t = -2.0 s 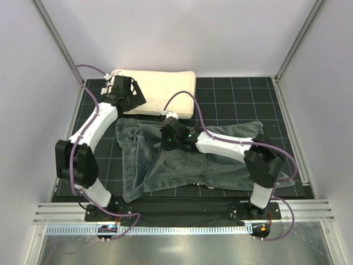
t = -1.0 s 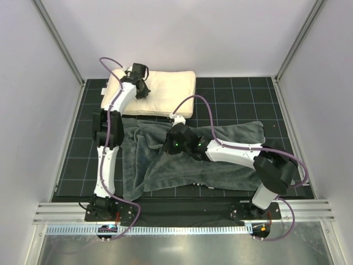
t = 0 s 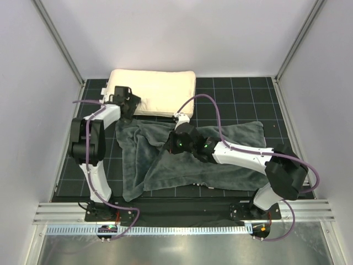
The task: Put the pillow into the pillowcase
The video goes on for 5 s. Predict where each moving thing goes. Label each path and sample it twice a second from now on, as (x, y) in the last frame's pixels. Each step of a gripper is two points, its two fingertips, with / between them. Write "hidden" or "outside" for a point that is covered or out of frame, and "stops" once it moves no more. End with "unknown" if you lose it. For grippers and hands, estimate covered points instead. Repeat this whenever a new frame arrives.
cream pillow: (151, 93) (120, 88) (85, 82) (89, 99) (88, 122) (107, 150) (105, 143) (103, 136) (107, 132) (118, 141) (116, 147)
dark grey pillowcase: (190, 157) (190, 157) (190, 157) (190, 156) (191, 155) (192, 153) (194, 153) (195, 153) (199, 153) (207, 152) (208, 151)
robot's left gripper: (134, 117)/(140, 102) (139, 94)/(140, 94) (87, 86)/(87, 85) (84, 101)/(84, 100) (85, 128)/(85, 127) (97, 151)/(98, 150) (92, 152)/(93, 151) (94, 144)/(95, 144) (97, 136)/(98, 135) (97, 149)/(105, 140) (94, 147)/(109, 133)
robot's right gripper: (165, 146)/(165, 146) (167, 147)/(167, 147) (167, 148)/(167, 148) (169, 146)/(170, 146) (168, 141)/(169, 141) (171, 141)/(171, 141) (171, 137)/(171, 137) (163, 147)/(163, 147) (161, 149)/(162, 149) (159, 152)/(167, 151) (166, 152)/(178, 149)

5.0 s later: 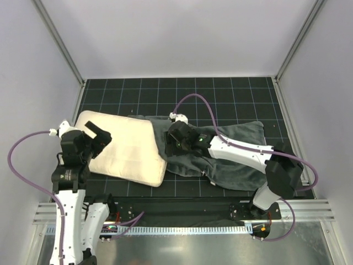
cream pillow: (116, 147) (116, 147) (116, 147) (123, 132) (123, 131) (124, 131) (119, 139) (119, 143) stops
dark grey pillowcase: (208, 151) (208, 151) (209, 151) (220, 144) (221, 144) (221, 144) (215, 146) (214, 148) stops
robot's left gripper: (94, 148)/(109, 134) (121, 155)/(138, 147) (141, 157)/(158, 155) (152, 136)/(155, 135) (153, 133)/(155, 133) (153, 133)/(155, 132) (149, 125)/(150, 125) (140, 129)/(155, 127) (140, 153)/(160, 155) (144, 161)/(163, 163) (147, 161)/(166, 163)
robot's right gripper: (166, 152)/(177, 149) (165, 148)/(177, 145) (170, 134)/(181, 134) (175, 154)/(186, 152) (176, 150)/(189, 146) (185, 144)/(185, 144) (178, 176)/(178, 176) (185, 184)/(194, 178) (173, 168)/(186, 161) (181, 160)/(182, 159) (182, 157)/(182, 157)

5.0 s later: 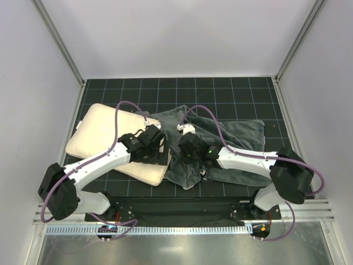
cream pillow: (119, 144) (119, 144) (122, 140) (125, 136) (125, 134) stops
robot's left gripper: (147, 161)/(166, 163) (151, 162)/(160, 163) (155, 160)/(155, 160) (160, 147)/(160, 147) (161, 141)/(161, 141) (160, 136)/(160, 136) (159, 135)/(160, 135) (161, 139)/(161, 138) (144, 136)/(160, 130) (132, 148)/(147, 141) (144, 147)/(144, 147)
robot's right gripper: (182, 157)/(182, 157) (174, 159)/(184, 155) (177, 160)/(177, 160) (169, 158)/(169, 158) (176, 157)/(177, 157) (171, 165)/(172, 165) (161, 165)/(161, 165) (162, 163)/(163, 163) (176, 157)/(185, 156) (169, 143)/(178, 141) (151, 149)/(151, 149)

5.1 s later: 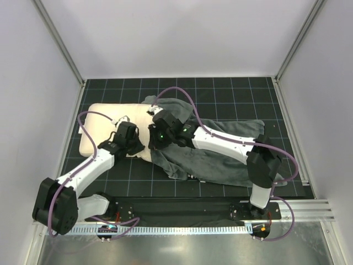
cream pillow: (126, 131) (131, 134) (132, 133) (132, 132) (133, 134) (134, 140) (134, 140) (142, 141) (156, 143) stops
dark grey pillowcase: (211, 145) (215, 146) (216, 146) (216, 145) (214, 146) (214, 149) (214, 149) (213, 150) (213, 153) (218, 156) (219, 156)
robot's left gripper: (144, 147)/(144, 147) (151, 138)/(151, 138) (152, 138)/(152, 138) (151, 136)/(151, 136) (156, 138)/(156, 138) (150, 141)/(163, 137) (113, 141)/(128, 128) (126, 147)/(127, 145) (141, 146)/(142, 145) (126, 138)/(143, 129) (110, 140)/(123, 127)
robot's right gripper: (149, 147)/(149, 147) (149, 135)/(158, 133) (161, 153)/(175, 147) (182, 158)/(184, 157) (163, 161)/(165, 160) (173, 155)/(187, 149) (166, 139)/(181, 135) (162, 137)/(164, 136) (150, 138)/(156, 136) (174, 123)/(190, 120) (198, 121)/(202, 120)

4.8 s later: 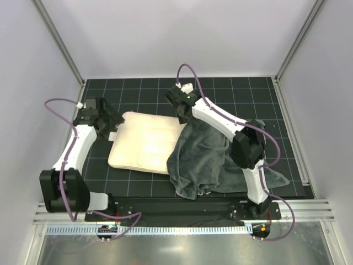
cream pillow: (156, 144) (157, 143) (161, 140) (162, 140) (163, 143) (164, 148) (160, 146) (153, 138) (151, 140) (150, 142) (150, 142)
dark grey pillowcase: (218, 156) (219, 156) (220, 154) (222, 149) (223, 148) (223, 148) (220, 149) (220, 147) stops
robot's left gripper: (110, 135)/(124, 122) (121, 138)/(131, 126) (137, 131)/(148, 122) (127, 132)/(140, 123) (126, 154)/(140, 143) (135, 148)/(136, 147) (133, 143)/(133, 143) (125, 129)/(125, 129) (121, 135)/(121, 135) stops
robot's right gripper: (189, 121)/(203, 117) (195, 118)/(195, 118) (171, 117)/(172, 117) (171, 108)/(172, 108) (171, 110)/(185, 107) (176, 120)/(183, 117) (159, 122)/(159, 122) (142, 109)/(149, 107) (162, 151)/(173, 143) (169, 179)/(183, 171) (174, 176)/(183, 173)

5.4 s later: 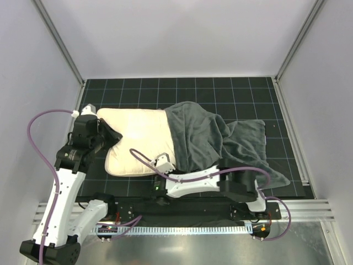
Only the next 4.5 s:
cream pillow: (150, 142) (141, 137) (143, 141) (145, 144) (147, 146) (147, 146) (149, 141) (161, 142) (183, 146) (181, 145)
dark grey pillowcase: (221, 146) (203, 172) (201, 174) (199, 175) (197, 175) (197, 173) (198, 166) (202, 158) (214, 145) (217, 145)
robot's left gripper: (120, 136)/(121, 136) (121, 122)/(121, 122) (124, 124)/(124, 124) (127, 132)/(127, 131) (126, 134)/(126, 134) (128, 133)/(128, 133) (127, 122)/(127, 122) (141, 138)/(141, 138) (156, 151)/(157, 151) (153, 146)/(153, 145)
robot's right gripper: (182, 173)/(183, 173) (137, 179)/(138, 179) (144, 171)/(155, 159) (170, 151)/(187, 146) (179, 139)/(187, 138) (162, 125)/(162, 125) (145, 114)/(145, 114) (154, 113)/(155, 113) (149, 115)/(149, 115) (162, 134)/(178, 127)

